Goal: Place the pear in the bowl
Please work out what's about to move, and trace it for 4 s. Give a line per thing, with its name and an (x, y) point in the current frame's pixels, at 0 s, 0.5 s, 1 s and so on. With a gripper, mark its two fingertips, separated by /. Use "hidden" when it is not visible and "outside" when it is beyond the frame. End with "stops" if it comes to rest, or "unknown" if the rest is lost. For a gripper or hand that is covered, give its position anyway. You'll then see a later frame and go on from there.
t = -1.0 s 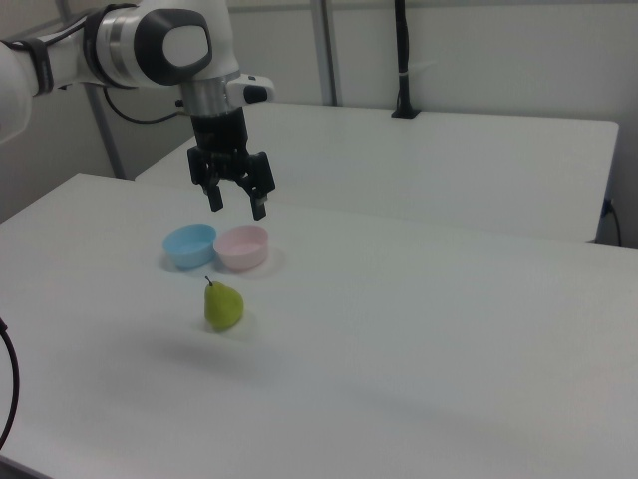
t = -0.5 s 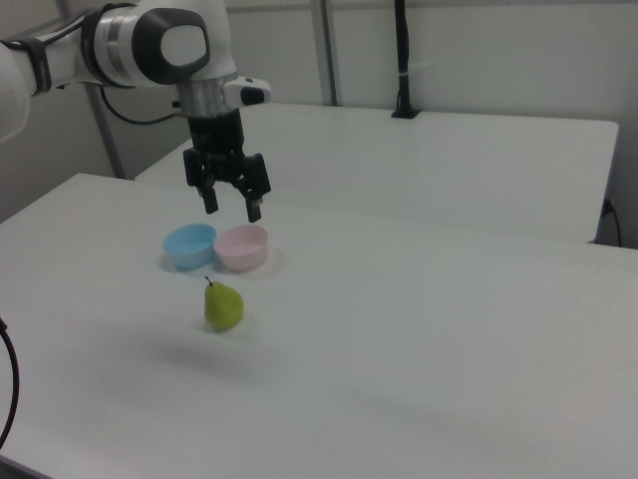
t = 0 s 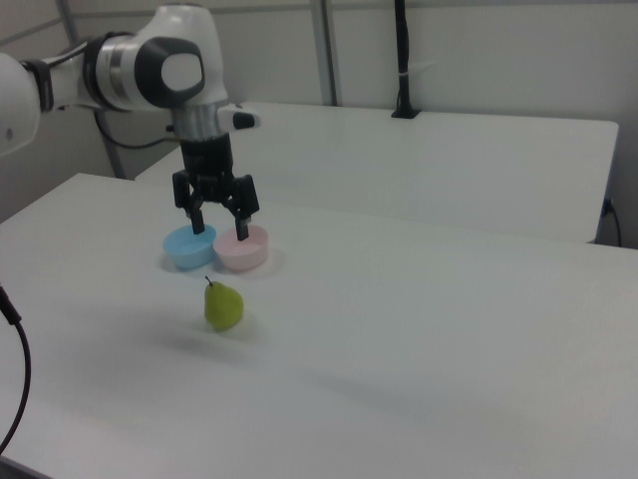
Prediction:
green pear: (223, 305) (223, 305) (223, 305) (224, 303) (228, 280) (232, 257) (237, 237) (248, 247) (260, 257)
pink bowl: (241, 247) (241, 247) (241, 247) (241, 247) (241, 247) (241, 247) (242, 248) (250, 255) (258, 262)
gripper: (244, 238)/(203, 232) (239, 277)/(200, 274) (243, 303)/(205, 301) (236, 303)/(210, 302) (227, 231)/(202, 227) (253, 217)/(233, 209) (246, 243)/(227, 236) (247, 251)/(226, 244) (278, 263)/(249, 256)

